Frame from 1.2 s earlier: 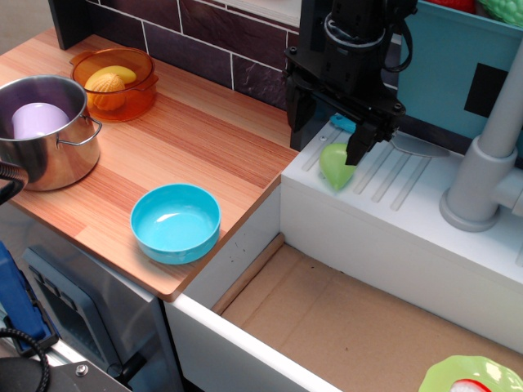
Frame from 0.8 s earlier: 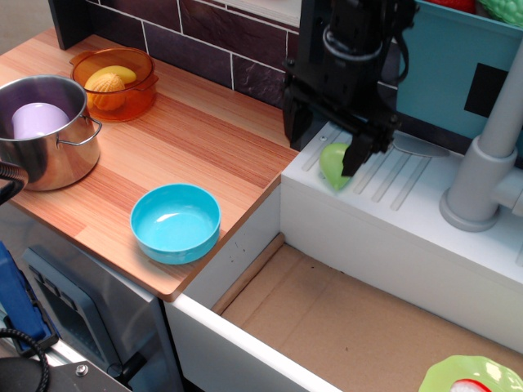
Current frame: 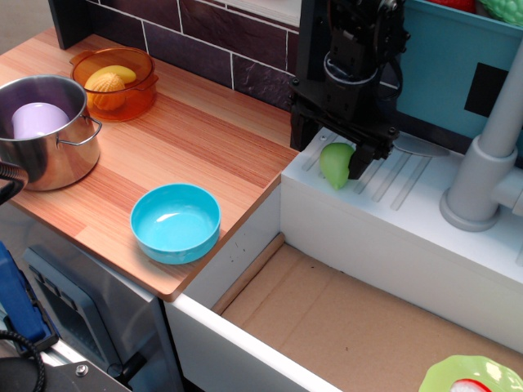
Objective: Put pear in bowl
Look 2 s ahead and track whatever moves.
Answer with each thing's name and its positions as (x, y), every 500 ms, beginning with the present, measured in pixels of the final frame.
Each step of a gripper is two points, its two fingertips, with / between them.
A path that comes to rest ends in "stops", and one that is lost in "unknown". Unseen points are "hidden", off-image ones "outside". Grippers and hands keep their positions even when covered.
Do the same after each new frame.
green pear: (337, 165) (335, 165) (329, 170) (280, 154) (219, 156)
black robot gripper: (300, 150)/(353, 179) (309, 160)/(358, 183) (308, 166)/(349, 186) (260, 147)/(302, 174) (203, 147)/(242, 180)

